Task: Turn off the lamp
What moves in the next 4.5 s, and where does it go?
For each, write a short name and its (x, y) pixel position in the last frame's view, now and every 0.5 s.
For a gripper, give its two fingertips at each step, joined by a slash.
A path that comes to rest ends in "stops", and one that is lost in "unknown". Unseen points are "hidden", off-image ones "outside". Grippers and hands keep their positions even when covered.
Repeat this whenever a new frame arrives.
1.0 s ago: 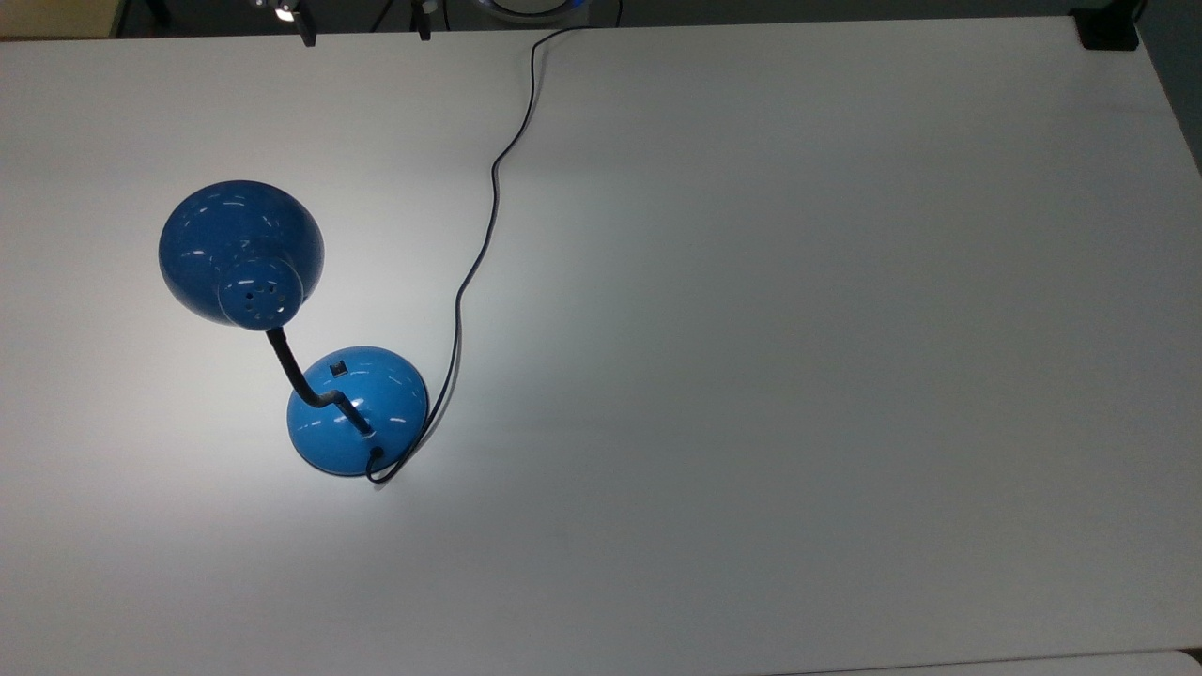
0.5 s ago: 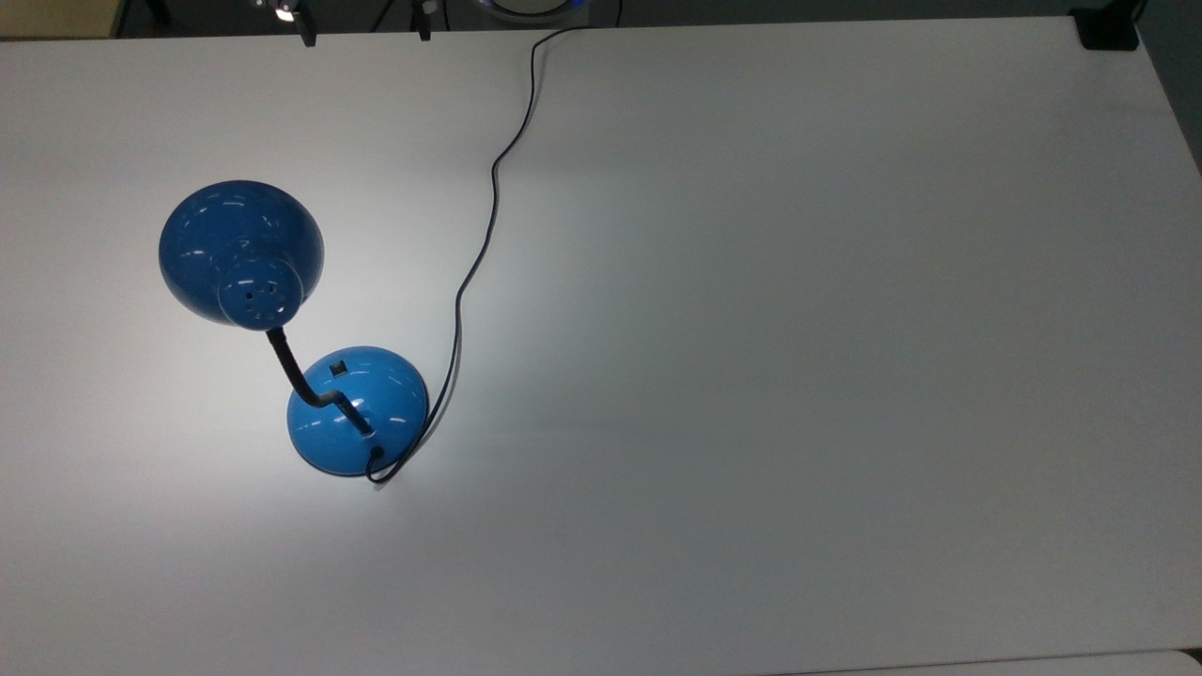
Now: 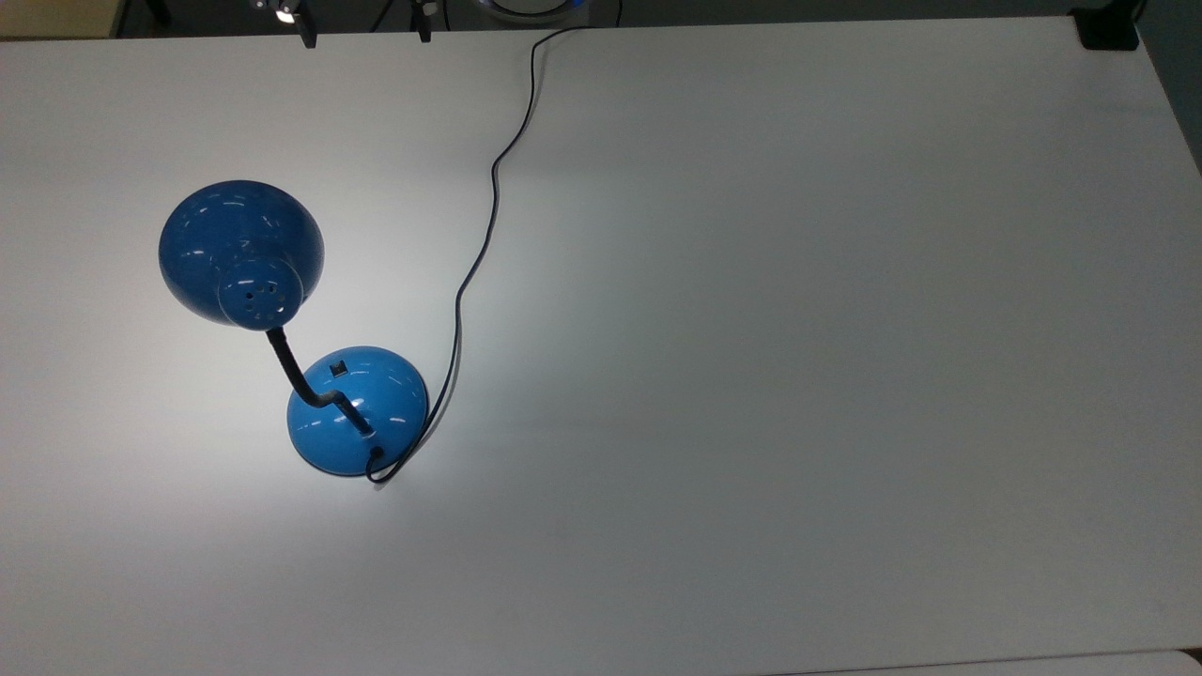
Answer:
black two-finger robot gripper: (310, 45)/(426, 39) (255, 49)/(371, 28) (234, 179)/(316, 176) (272, 285)/(301, 278) (314, 355)/(326, 350) (327, 373)/(337, 369) (330, 348)/(338, 346) (276, 245)/(329, 230) (276, 106)/(377, 89) (356, 31)/(470, 32)

